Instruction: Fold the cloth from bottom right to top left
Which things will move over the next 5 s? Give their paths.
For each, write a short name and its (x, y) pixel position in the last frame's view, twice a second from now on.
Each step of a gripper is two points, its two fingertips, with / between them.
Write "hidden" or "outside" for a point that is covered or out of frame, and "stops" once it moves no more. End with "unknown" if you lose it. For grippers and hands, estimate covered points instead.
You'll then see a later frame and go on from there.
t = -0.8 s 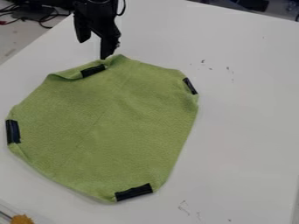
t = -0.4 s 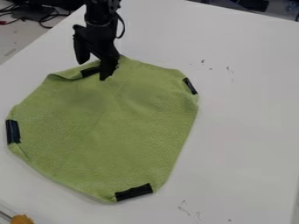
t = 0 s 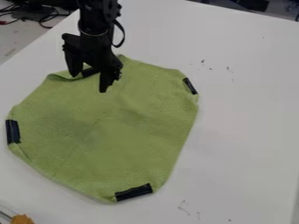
green cloth with black tape: (105, 127) (105, 127) (105, 127) (105, 127) (105, 128) (105, 128) (105, 128) (104, 126) (100, 119) (97, 109) (95, 104)
black robot gripper: (74, 76)/(103, 92) (88, 112)/(121, 126) (102, 147)/(139, 161) (116, 183)/(158, 196) (121, 194)/(159, 204) (123, 199)/(156, 205) (124, 202)/(151, 206) (122, 195)/(140, 196) (117, 168)/(129, 169) (104, 111)/(114, 111) (88, 96)/(96, 95)

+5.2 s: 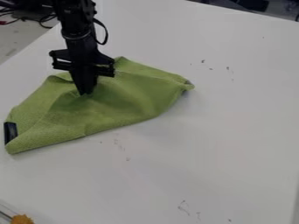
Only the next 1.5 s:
black robot gripper: (82, 94)/(89, 94) (80, 93)/(91, 94) (69, 82)/(99, 93) (74, 72)/(104, 85)

